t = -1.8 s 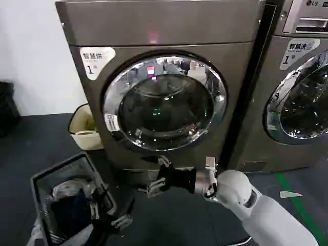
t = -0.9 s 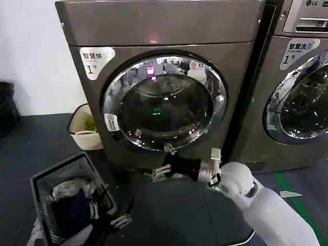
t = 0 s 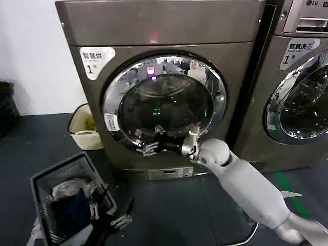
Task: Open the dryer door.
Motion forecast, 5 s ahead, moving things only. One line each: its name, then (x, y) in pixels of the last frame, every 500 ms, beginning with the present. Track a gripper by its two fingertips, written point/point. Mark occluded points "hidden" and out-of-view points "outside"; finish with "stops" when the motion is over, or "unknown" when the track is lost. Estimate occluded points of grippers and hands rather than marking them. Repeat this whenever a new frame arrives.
round chrome-rimmed glass dryer door: (165, 104) (165, 104) (165, 104) (165, 104) (165, 105) (164, 108) (164, 112) (165, 120) (171, 130) (184, 141) (196, 148)
left gripper: (109, 187)/(134, 197) (108, 187)/(134, 196) (109, 186)/(135, 196) (109, 185)/(135, 195) (109, 184)/(135, 194) (100, 180)/(127, 187) (76, 166)/(104, 170) (63, 151)/(90, 157) (83, 144)/(106, 157) (113, 150)/(134, 169) (137, 160)/(158, 185)
right gripper: (139, 131)/(124, 147) (134, 126)/(116, 141) (126, 124)/(111, 139) (120, 123)/(107, 138) (116, 124)/(105, 140) (115, 130)/(103, 149) (118, 142)/(106, 166) (123, 155)/(114, 188) (136, 171)/(137, 213) (157, 186)/(171, 233) (183, 194)/(202, 238)

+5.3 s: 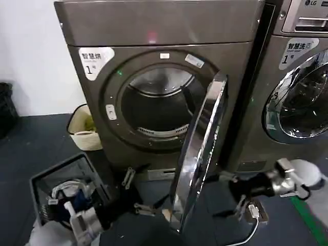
round chrome-rimmed glass dryer door: (199, 148) (215, 155) (230, 159) (247, 160) (263, 160) (274, 159) (281, 156) (286, 151) (289, 143) (290, 134) (285, 119)
left gripper: (150, 164)/(170, 194) (168, 166)/(187, 200) (188, 169)/(206, 206) (206, 165)/(228, 201) (224, 160)/(251, 196) (243, 157)/(263, 191) (252, 143)/(273, 175) (262, 135)/(282, 162) (257, 129)/(275, 153) (243, 126)/(256, 147) (236, 121)/(248, 141)
right gripper: (202, 181)/(212, 215) (250, 166)/(246, 192) (309, 166)/(294, 183) outside outside outside outside outside outside outside outside

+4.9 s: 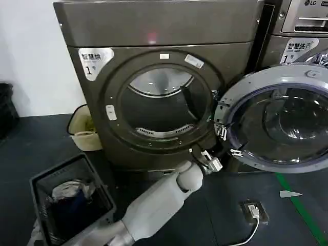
round chrome-rimmed glass dryer door: (285, 118) (288, 124) stops
left gripper: (236, 121)/(249, 141) (235, 121)/(248, 140) (247, 126)/(260, 146) (229, 121)/(246, 140) (186, 133)/(206, 150) (137, 150)/(159, 164) (104, 166)/(124, 179) (82, 177)/(100, 186) (69, 186)/(87, 194) (71, 196)/(86, 203) (73, 198)/(89, 205)

